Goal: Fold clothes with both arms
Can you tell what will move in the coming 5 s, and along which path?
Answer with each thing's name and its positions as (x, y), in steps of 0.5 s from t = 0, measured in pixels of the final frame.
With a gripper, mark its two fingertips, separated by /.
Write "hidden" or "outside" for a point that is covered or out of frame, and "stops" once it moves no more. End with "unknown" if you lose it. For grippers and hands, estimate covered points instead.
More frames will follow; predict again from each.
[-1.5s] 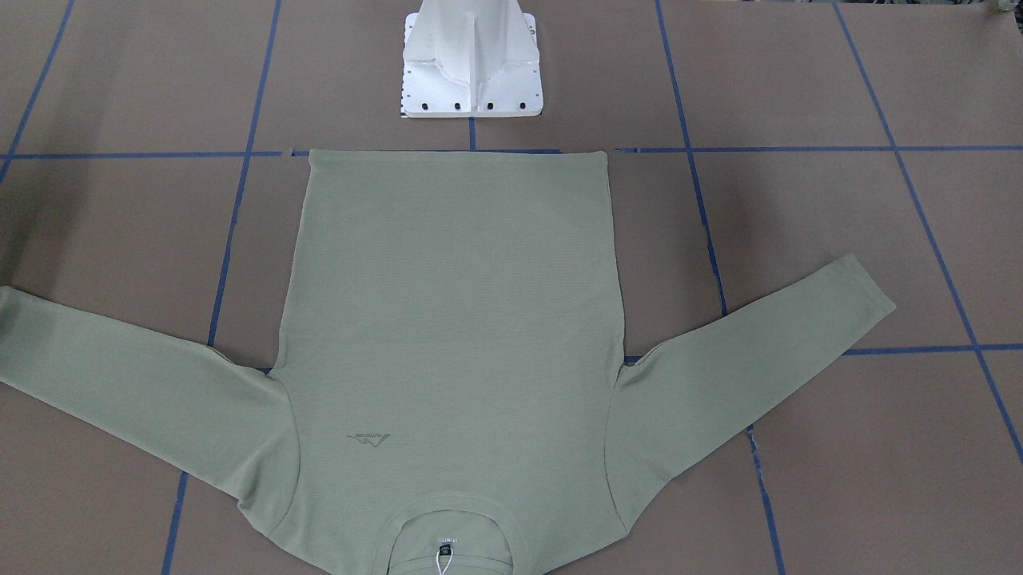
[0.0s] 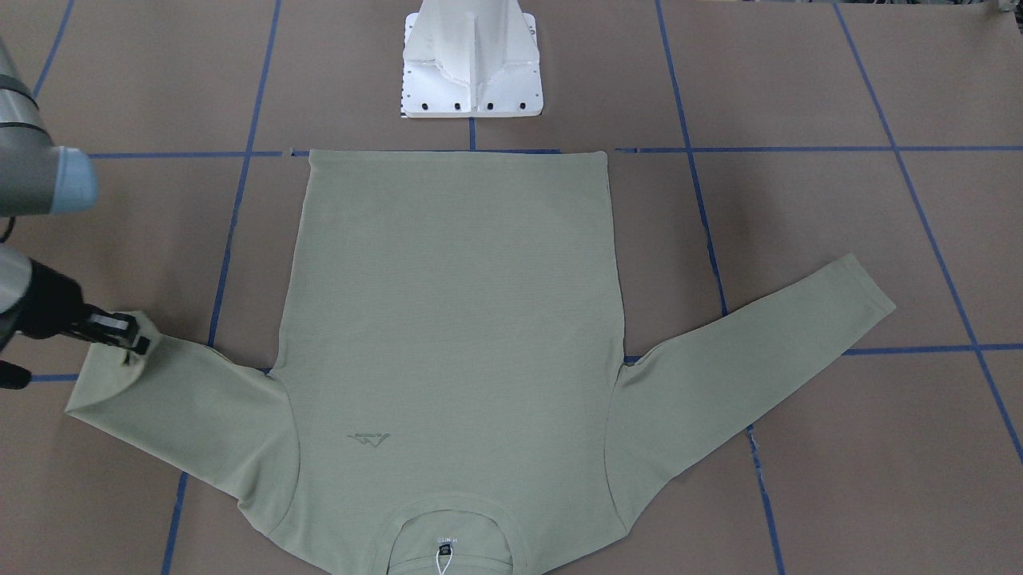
green long-sleeved shirt: (465, 374) (487, 371) stops
robot's left gripper: outside outside outside outside (1020, 279)/(966, 257) (952, 293)/(904, 280) (921, 306)/(879, 297) (901, 305)/(866, 298) (896, 304)/(868, 298) (874, 307)/(873, 307) (824, 295)/(823, 294)
robot's right gripper: (135, 348)/(133, 348) (398, 342)/(396, 341) (599, 320)/(597, 320) (646, 314)/(626, 312) (683, 303)/(621, 297) (583, 335)/(525, 323) (541, 334)/(486, 321) (463, 329)/(412, 314) (444, 327)/(394, 312) (444, 326)/(394, 311) (389, 322)/(341, 308)

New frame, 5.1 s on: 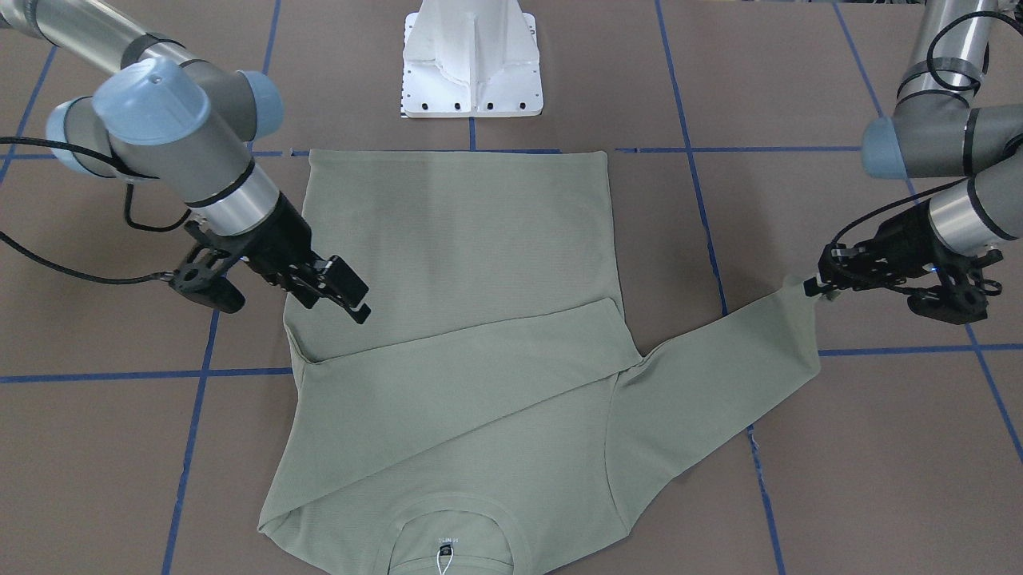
green long-sleeved shirt: (494, 371) (475, 370) (457, 369) stops
robot's left gripper: (807, 292)/(806, 292) (576, 295)/(575, 295) (373, 312)/(372, 312) (313, 327)/(307, 327) (345, 298)/(286, 296) (465, 255)/(409, 246) (536, 236)/(482, 221) (541, 239)/(487, 224) stops
robot's right gripper: (368, 319)/(321, 306) (211, 312)/(164, 302) (137, 308)/(88, 300) (127, 306)/(78, 298) (149, 302)/(100, 294) (276, 258)/(231, 248) (356, 189)/(321, 176) (350, 168)/(318, 154) (332, 160)/(302, 146) (330, 161)/(302, 147) (327, 162)/(308, 152)

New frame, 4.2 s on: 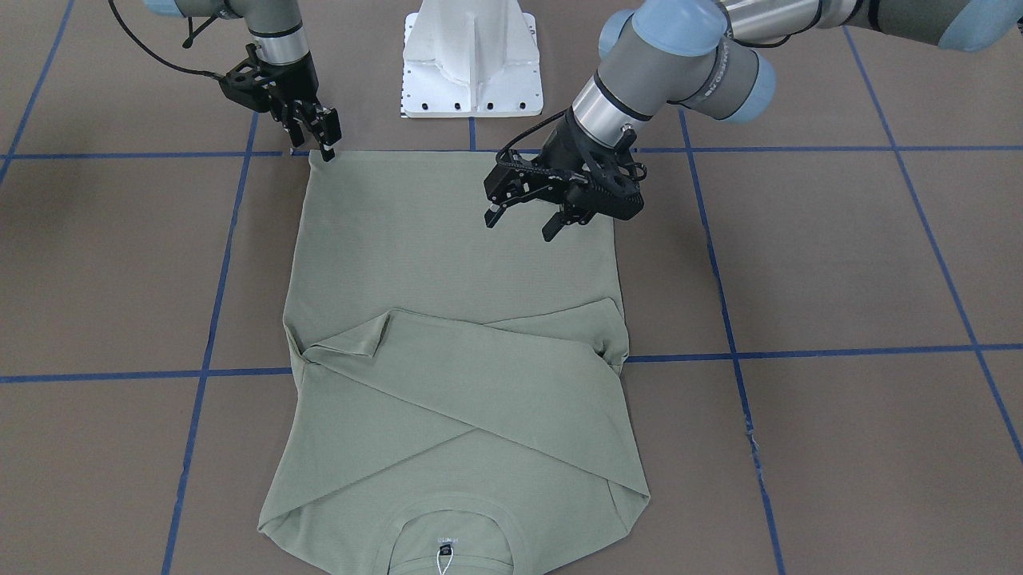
green long-sleeved shirt: (456, 369) (456, 369) (456, 369) (456, 369) (456, 369) (456, 369) (456, 369) (456, 366) (456, 344) (456, 321) (456, 322)
robot's left gripper: (541, 239)/(488, 225) (542, 240)/(489, 226) (546, 241)/(493, 227) (551, 239)/(499, 228) (591, 197)/(547, 194) (612, 163)/(577, 166) (615, 157)/(584, 161) (609, 158)/(591, 161) (595, 145)/(594, 145) (595, 94)/(594, 94) (596, 92)/(595, 92)
robot's right gripper: (330, 161)/(301, 147) (329, 161)/(304, 149) (322, 161)/(312, 156) (318, 156)/(317, 156) (320, 148)/(319, 148) (316, 146)/(315, 146) (316, 146)/(315, 146) (316, 146)/(315, 145) (316, 143)/(315, 142) (302, 100)/(301, 99) (285, 100)/(284, 99)

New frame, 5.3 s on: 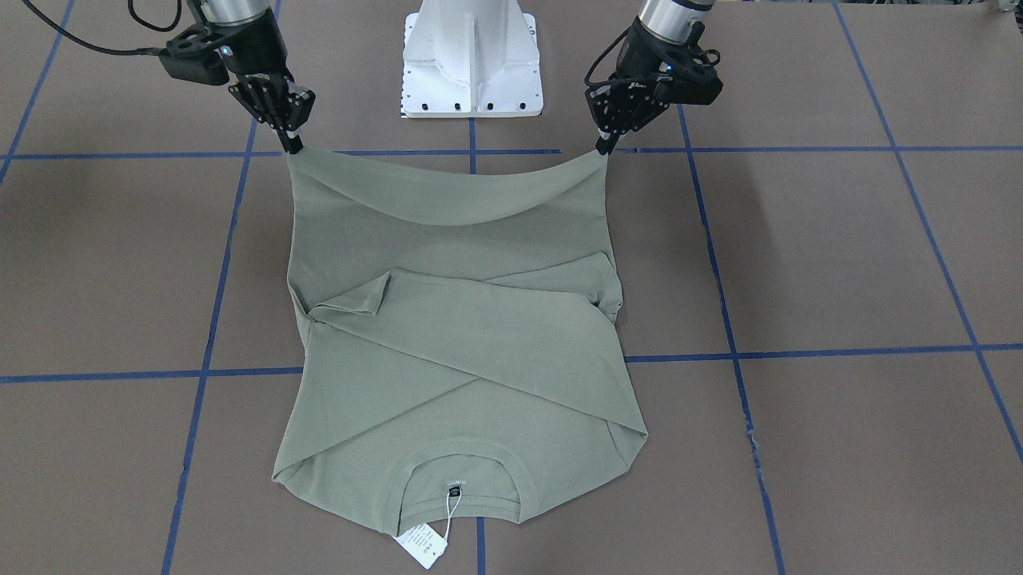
green long-sleeved shirt: (456, 345) (457, 377) (460, 388) (461, 393) (463, 398) (464, 401) (464, 401) (464, 401) (464, 401) (464, 401) (439, 374)
robot's left gripper: (601, 154)/(600, 154) (627, 255)/(626, 255) (651, 335)/(650, 335) (662, 402)/(661, 402) (677, 440)/(676, 440) (674, 451)/(673, 452) (685, 451)/(660, 459) (682, 447)/(656, 454) stops
robot's right gripper: (296, 151)/(294, 151) (278, 254)/(277, 254) (267, 339)/(265, 339) (282, 419)/(281, 418) (277, 448)/(275, 447) (274, 460)/(273, 459) (293, 463)/(263, 451) (301, 360)/(266, 345) (317, 315)/(287, 296) (312, 313)/(285, 294) (306, 302)/(302, 299)

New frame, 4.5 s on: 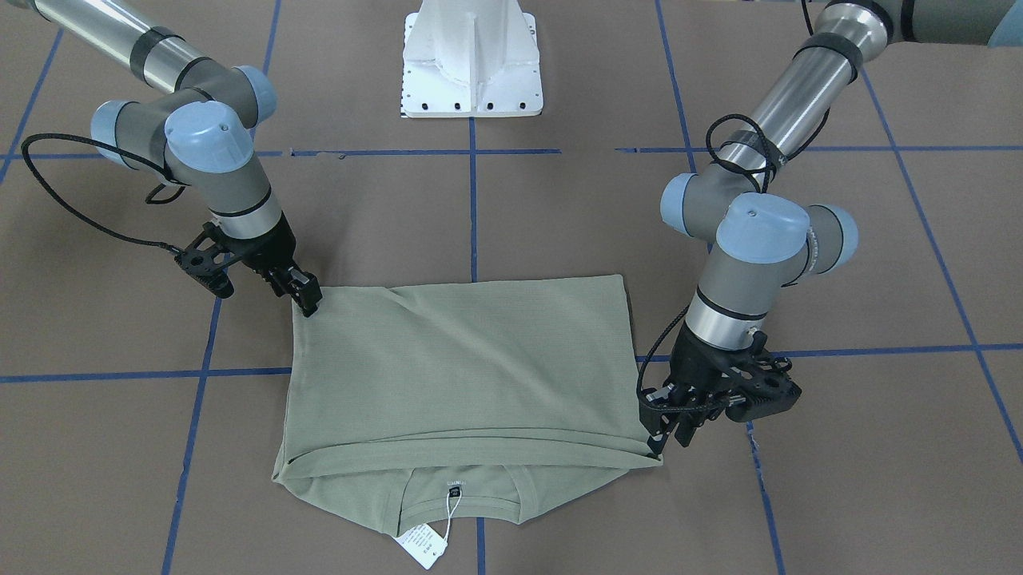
green long-sleeved shirt: (464, 401) (438, 372) (413, 344) (391, 305) (371, 258) (353, 214) (353, 214) (356, 216) (372, 226) (400, 262) (432, 305)
robot's left gripper: (679, 445)/(654, 451) (676, 443)/(650, 449) (636, 403)/(611, 407) (562, 296)/(538, 297) (526, 239)/(500, 246) (526, 218)/(502, 230) (528, 225)/(508, 235) (529, 237)/(515, 244) (534, 256)/(532, 257) (575, 358)/(574, 359) (588, 462)/(586, 462)
robot's right gripper: (312, 313)/(285, 294) (306, 301)/(304, 299) (296, 238)/(295, 237) (280, 123)/(279, 122) (311, 41)/(309, 40) (329, 59)/(295, 41) (310, 115)/(276, 92) (307, 133)/(273, 109) (304, 137)/(271, 112) (305, 135)/(273, 110) (319, 140)/(287, 117)

